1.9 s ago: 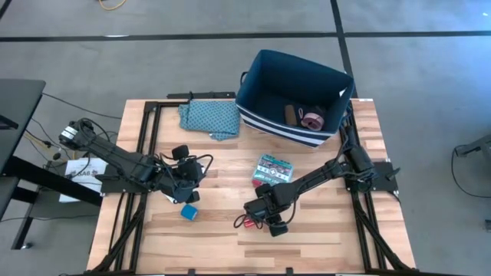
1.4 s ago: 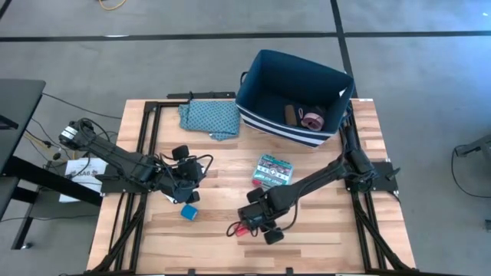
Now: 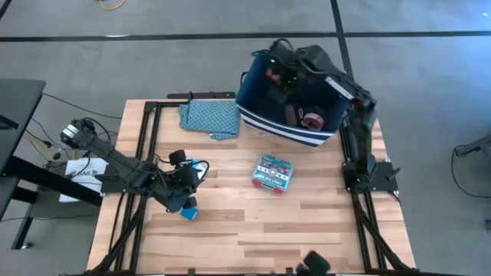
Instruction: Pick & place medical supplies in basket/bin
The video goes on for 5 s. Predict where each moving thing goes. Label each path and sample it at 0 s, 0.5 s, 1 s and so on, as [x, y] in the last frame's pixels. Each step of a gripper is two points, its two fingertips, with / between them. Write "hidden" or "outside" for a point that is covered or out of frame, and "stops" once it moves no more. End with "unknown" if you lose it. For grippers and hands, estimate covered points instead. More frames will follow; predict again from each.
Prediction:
blue bandage roll: [189, 212] [189, 212] [189, 212] [189, 212] [189, 212] [189, 212] [189, 212] [189, 213] [189, 214] hidden [269, 103]
robot's left gripper: [202, 172]/[204, 179] [199, 176]/[201, 184] [198, 179]/[201, 186] [196, 188]/[197, 196] [186, 204]/[186, 211] [188, 204]/[186, 211] [189, 205]/[187, 213] [190, 207]/[185, 218] [192, 211]/[187, 222] [212, 210]/[211, 215] [261, 134]/[262, 137]
robot's right gripper: [283, 88]/[288, 84] [273, 110]/[277, 105] [274, 108]/[280, 100] [279, 96]/[286, 87] [284, 115]/[288, 105] [280, 119]/[284, 109] [280, 118]/[284, 108] [280, 118]/[282, 108] [269, 127]/[270, 117] [274, 130]/[276, 120] [302, 143]/[303, 132]

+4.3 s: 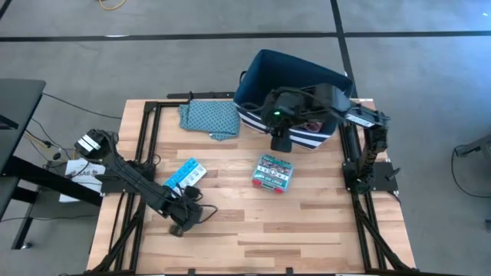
blue bandage roll: hidden hidden [271, 101] [279, 90] hidden hidden [275, 100] stops
robot's left gripper: [198, 210]/[195, 219] [241, 174]/[241, 177] [278, 88]/[279, 91] [282, 87]/[284, 95] [277, 79]/[280, 88] [266, 82]/[268, 91] [224, 111]/[226, 120] [214, 118]/[217, 128] stops
robot's right gripper: [270, 129]/[271, 119] [289, 143]/[290, 132] [310, 152]/[311, 142] [313, 160]/[314, 151] [313, 160]/[315, 151] [301, 167]/[304, 159] [272, 197]/[275, 185] [265, 198]/[268, 189] [263, 191]/[267, 182] [266, 191]/[269, 182] [274, 193]/[274, 183]

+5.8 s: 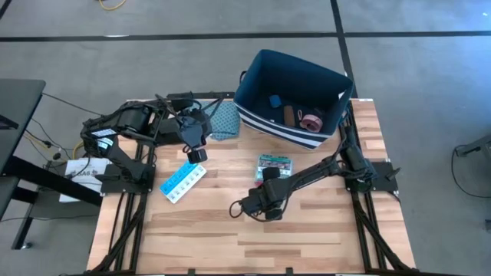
small red item: hidden hidden hidden hidden hidden hidden hidden hidden hidden [260, 122] [262, 108]
blue bandage roll: [275, 100] [275, 100] [275, 100] [275, 100] [275, 100] [275, 100] [275, 100] [275, 100] [275, 100] [275, 100] [274, 85]
teal first aid kit: [273, 172] [274, 171] [274, 171] [275, 171] [277, 169] [281, 173] [276, 171] [280, 142] [317, 91] [313, 109] [311, 115]
robot's left gripper: [209, 121]/[212, 131] [209, 123]/[211, 133] [209, 124]/[211, 134] [209, 124]/[212, 134] [210, 124]/[212, 134] [213, 123]/[216, 133] [220, 127]/[223, 137] [219, 138]/[221, 148] [216, 135]/[218, 144] [216, 130]/[218, 140] [216, 131]/[218, 140]
robot's right gripper: [271, 196]/[271, 187] [266, 195]/[266, 186] [271, 194]/[272, 185] [272, 193]/[272, 184] [273, 192]/[274, 184] [277, 187]/[277, 186] [268, 205]/[268, 204] [273, 172]/[273, 172] [314, 103]/[315, 102] [300, 111]/[300, 111] [299, 121]/[300, 119]

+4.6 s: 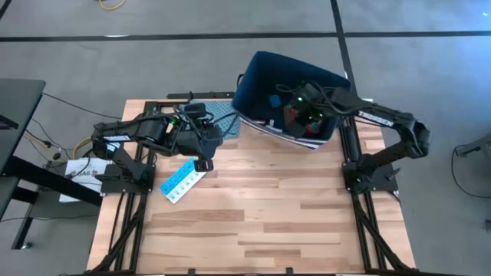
small red item: [260, 122] [263, 109] [267, 112] [269, 114] [271, 116] [272, 117] [273, 118] [273, 118] [273, 110] stops
blue bandage roll: [275, 100] [273, 88] [271, 101] [274, 102] [276, 104] [277, 106] [278, 107] [280, 102] stops
teal first aid kit: [310, 117] [312, 114] [317, 107] [326, 97] [325, 94] [323, 92] [324, 95] [326, 99] [313, 103] [300, 107] [299, 107]
navy striped fabric basket: [292, 100] [296, 93] [301, 89] [304, 90] [306, 91] [308, 92] [308, 93] [311, 90] [312, 87] [308, 88] [308, 89]
robot's left gripper: [216, 130]/[218, 140] [216, 131]/[218, 141] [216, 131]/[218, 141] [216, 133]/[218, 143] [216, 133]/[218, 143] [216, 149]/[217, 159] [212, 167]/[213, 178] [211, 169]/[211, 180] [211, 171]/[211, 182] [210, 174]/[210, 185] [207, 172]/[208, 180]
robot's right gripper: [299, 116]/[299, 116] [301, 122]/[303, 120] [301, 107]/[303, 105] [310, 103]/[310, 103] [308, 111]/[312, 107] [305, 99]/[310, 94] [304, 102]/[308, 98] [296, 108]/[300, 104] [299, 104]/[303, 101] [299, 106]/[303, 103] [297, 98]/[301, 94]

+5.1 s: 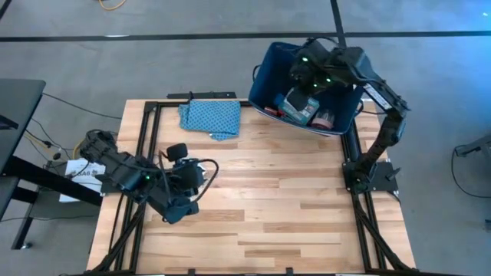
blue and white pill organizer: [183, 180] [183, 180] [183, 180] [197, 183] [226, 195] stops
robot's left gripper: [205, 172]/[206, 179] [184, 169]/[187, 173] [168, 171]/[168, 171] [183, 182]/[183, 182] [227, 197]/[227, 197] [221, 194]/[221, 194] [214, 185]/[214, 185] [215, 196]/[215, 196] [218, 195]/[218, 195] stops
robot's right gripper: [295, 94]/[299, 89] [290, 119]/[293, 113] [280, 152]/[281, 145] [277, 172]/[278, 165] [276, 177]/[277, 169] [284, 195]/[287, 184] [292, 202]/[294, 191] [300, 191]/[302, 180] [261, 210]/[263, 201] [245, 197]/[250, 194] [245, 189]/[250, 188]

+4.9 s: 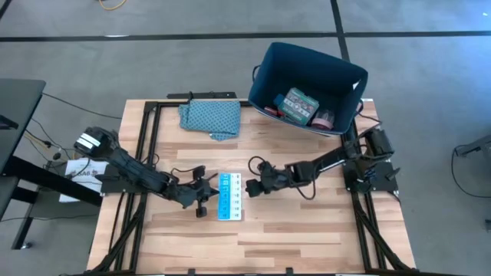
blue and white pill organizer: [229, 196] [232, 197] [235, 198] [235, 198] [235, 201] [237, 204] [241, 205] [242, 195] [241, 182] [268, 123] [288, 95]
robot's left gripper: [220, 192]/[220, 192] [222, 195]/[222, 195] [224, 197]/[224, 197] [222, 194]/[222, 194] [223, 195]/[223, 195] [222, 197]/[222, 197] [228, 200]/[228, 200] [227, 202]/[227, 202] [224, 205]/[224, 205] [223, 204]/[223, 204] [227, 206]/[227, 206]
robot's right gripper: [245, 190]/[250, 189] [245, 188]/[250, 186] [246, 191]/[253, 188] [236, 194]/[242, 192] [236, 193]/[242, 191] [233, 200]/[239, 197] [231, 198]/[236, 196] [228, 199]/[230, 196] [222, 184]/[222, 180] [249, 124]/[253, 118] [283, 81]/[289, 77]

